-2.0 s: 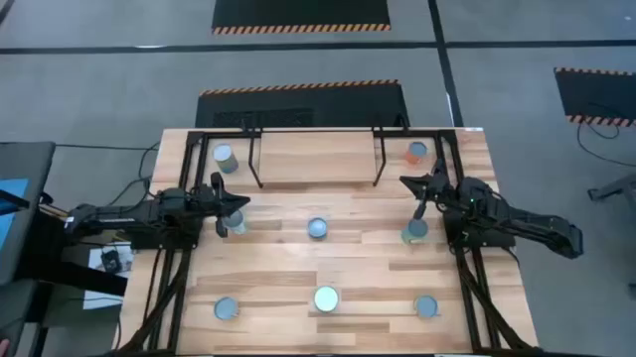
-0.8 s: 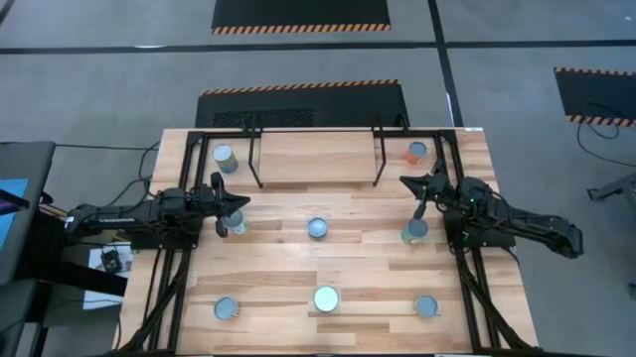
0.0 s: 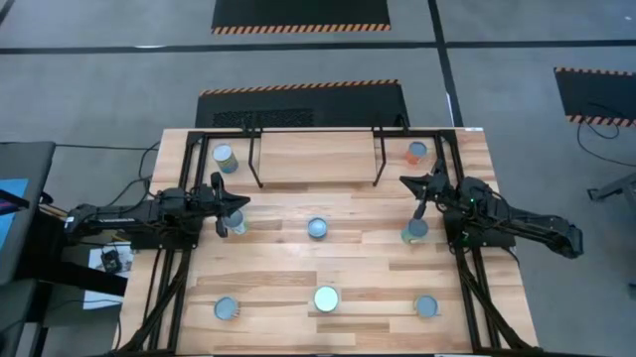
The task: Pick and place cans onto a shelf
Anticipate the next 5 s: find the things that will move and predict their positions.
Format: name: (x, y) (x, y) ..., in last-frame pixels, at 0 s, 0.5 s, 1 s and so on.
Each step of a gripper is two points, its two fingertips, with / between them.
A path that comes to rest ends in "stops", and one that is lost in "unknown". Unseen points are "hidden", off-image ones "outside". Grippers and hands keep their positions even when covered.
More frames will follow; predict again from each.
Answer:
green labeled can: (414, 231) (414, 231) (414, 231) (414, 231) (414, 231) hidden hidden (400, 225) (364, 209) (327, 159) (337, 137)
robot's right gripper: (399, 179)/(400, 177) (399, 179)/(400, 177) (400, 177)/(401, 175) (393, 189)/(393, 189) (393, 225)/(393, 225) (408, 233)/(418, 229) (403, 224)/(414, 221) (403, 228)/(408, 227) (365, 217)/(366, 215) (318, 156)/(318, 154) (338, 136)/(339, 135)

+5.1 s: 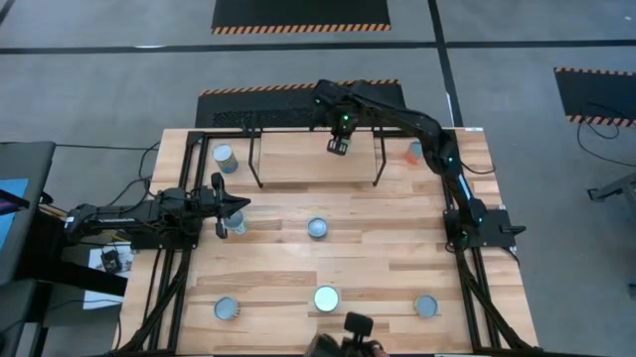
green labeled can: (342, 135) (347, 132) (352, 130) (350, 129) (348, 129) (346, 133) (351, 133) stops
robot's right gripper: (341, 135)/(342, 134) (346, 127)/(347, 127) (346, 128)/(347, 127) (346, 127)/(347, 126) (343, 125)/(343, 124) (333, 125)/(334, 124) (344, 131)/(345, 130) (346, 133)/(348, 132) (345, 136)/(349, 131) (344, 133)/(350, 123) (309, 142)/(309, 141)

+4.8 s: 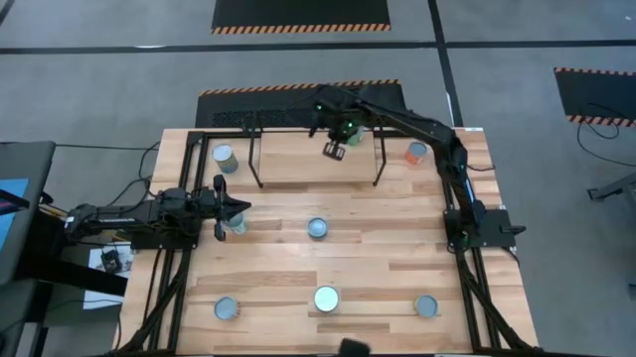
orange striped can: (227, 308) (227, 308) (227, 308) (227, 308) (227, 308) hidden hidden hidden hidden hidden (307, 182)
robot's left gripper: (251, 205)/(251, 206) (251, 211)/(251, 211) (250, 222)/(250, 223) (247, 224)/(247, 224) (246, 246)/(246, 246) (226, 297)/(227, 298) (219, 296)/(224, 304) (224, 305)/(229, 314) (227, 304)/(231, 311) (255, 288)/(256, 288) (306, 189)/(306, 189)
robot's right gripper: (333, 136)/(334, 133) (282, 172)/(282, 171) (279, 189)/(279, 189) (325, 192)/(325, 191) (352, 199)/(352, 198) (360, 198)/(360, 198) stops

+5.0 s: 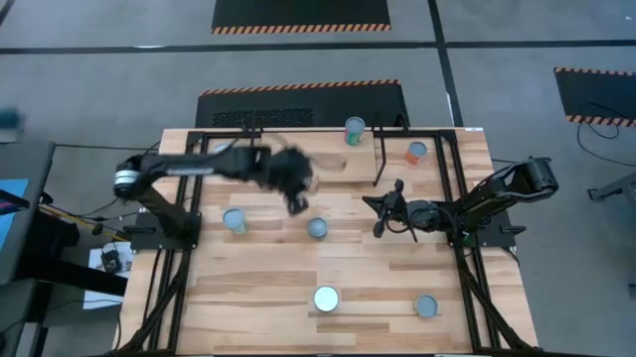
orange striped can: (307, 182) (325, 136) stops
robot's left gripper: (306, 189)/(306, 189) (322, 141)/(322, 141) (326, 142)/(326, 142) (330, 139)/(330, 141) (337, 133)/(338, 136) (346, 140)/(346, 140) (304, 152)/(304, 152) (225, 147)/(225, 147) (223, 160)/(223, 160) stops
robot's right gripper: (362, 198)/(362, 198) (364, 186)/(365, 186) (364, 183)/(364, 182) (364, 183)/(364, 182) (364, 183)/(364, 182) (367, 184)/(367, 184) (373, 187)/(373, 187) stops

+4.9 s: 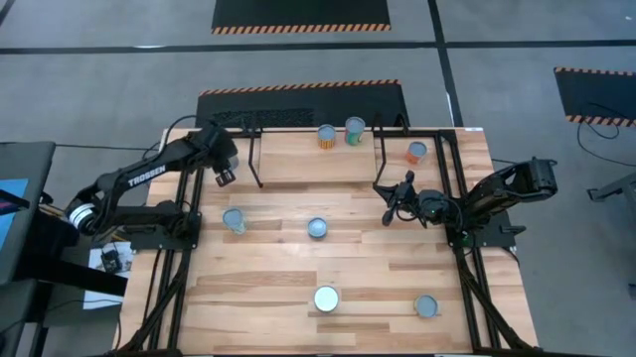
yellow and blue can: (226, 159) (225, 159) (222, 111) (273, 125) (302, 133) stops
robot's left gripper: (224, 156)/(227, 161) (224, 157)/(224, 157) (216, 112)/(216, 112) (272, 108)/(272, 108) (301, 133)/(301, 133) (303, 133)/(303, 133) (305, 135)/(305, 135) (303, 134)/(304, 135) (305, 132)/(306, 135) (314, 174)/(314, 174) (320, 218)/(320, 218)

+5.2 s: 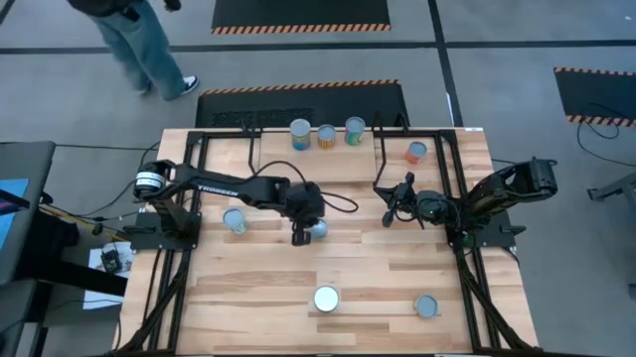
robot's left gripper: (318, 223)/(318, 223) (315, 226)/(314, 234) (314, 226)/(312, 234) (315, 230)/(314, 236) (317, 217)/(317, 217) (293, 166)/(293, 166) (285, 146)/(285, 146) (287, 146)/(287, 146) (284, 145)/(284, 145) stops

